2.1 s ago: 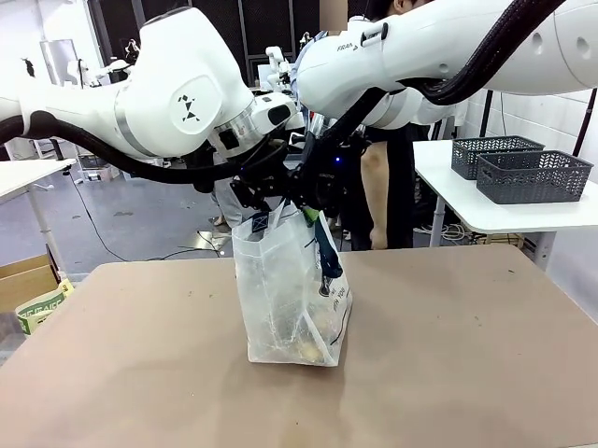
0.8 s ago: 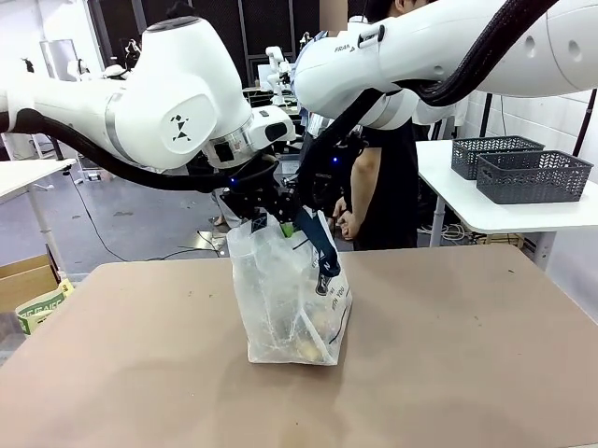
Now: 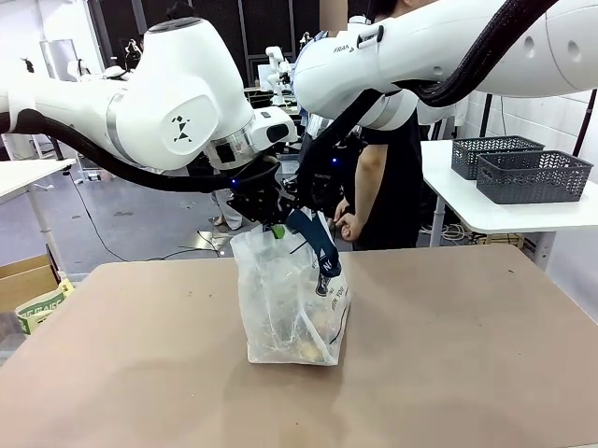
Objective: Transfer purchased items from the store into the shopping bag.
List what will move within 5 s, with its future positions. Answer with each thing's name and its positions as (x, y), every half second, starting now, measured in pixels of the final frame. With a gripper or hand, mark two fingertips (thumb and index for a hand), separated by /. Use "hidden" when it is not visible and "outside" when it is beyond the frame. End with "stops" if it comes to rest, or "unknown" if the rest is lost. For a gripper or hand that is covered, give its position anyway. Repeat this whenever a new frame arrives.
translucent white shopping bag: (292, 290) (292, 290) (293, 286) (294, 282) (294, 280) (294, 280) (294, 280) (294, 280) (292, 271) (287, 256) (244, 227)
hand on the left: (336, 219)/(336, 226) (338, 222)/(338, 229) (338, 226)/(339, 232) (338, 227)/(339, 232) (339, 225)/(340, 231) (341, 225)/(341, 232) (343, 227)/(344, 233) (345, 228)/(346, 234) (345, 227)/(346, 233) (346, 225)/(346, 231) (342, 230)/(341, 235)
hand on the right: (336, 223)/(341, 229) (340, 226)/(343, 232) (340, 232)/(344, 238) (341, 234)/(344, 240) stops
robot's left gripper: (281, 236)/(280, 236) (281, 236)/(280, 236) (282, 236)/(280, 236) (282, 236)/(281, 236) (282, 236)/(281, 236) (282, 236)/(281, 236) (282, 236)/(281, 236) (282, 236)/(281, 236) (282, 237)/(281, 237) (269, 202)/(268, 201) (235, 167)/(234, 167)
robot's right gripper: (299, 229)/(299, 228) (300, 228)/(299, 228) (304, 223)/(292, 221) (327, 211)/(299, 204) (362, 197)/(334, 185) (401, 215)/(389, 216) (434, 211)/(424, 221) (439, 208)/(426, 217) stops

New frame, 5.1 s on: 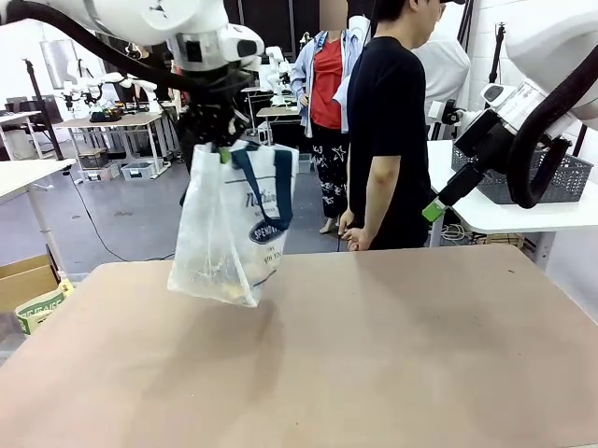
translucent white shopping bag: (235, 221) (177, 222) (121, 231) (79, 255) (84, 263) (80, 263) (80, 258) (81, 284) (77, 284) (73, 285) (71, 287)
robot's left gripper: (223, 161)/(223, 161) (162, 151)/(161, 151) (97, 165)/(96, 165) (44, 190)/(43, 190) (48, 202)/(47, 202) (51, 208)/(50, 209) (47, 203)/(46, 203) (54, 240)/(52, 241) (52, 245)/(51, 246) (54, 244)/(50, 245) (76, 236)/(46, 244)

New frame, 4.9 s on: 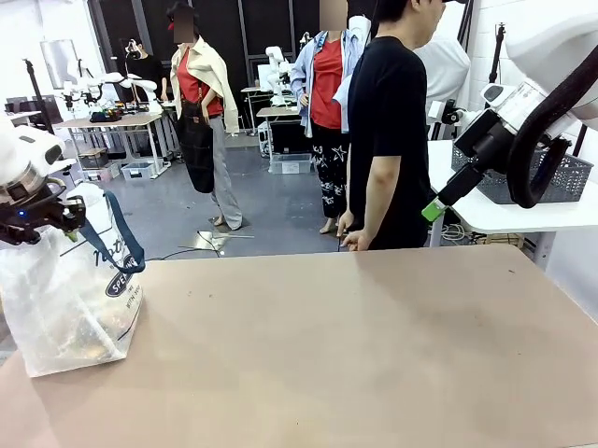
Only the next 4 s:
robot's left gripper: (72, 239)/(47, 246) (85, 221)/(34, 233) (89, 202)/(34, 214) (92, 205)/(36, 216) (92, 204)/(37, 215) (144, 194)/(97, 201) (180, 205)/(150, 205) (175, 216)/(162, 204) (177, 204)/(165, 190)

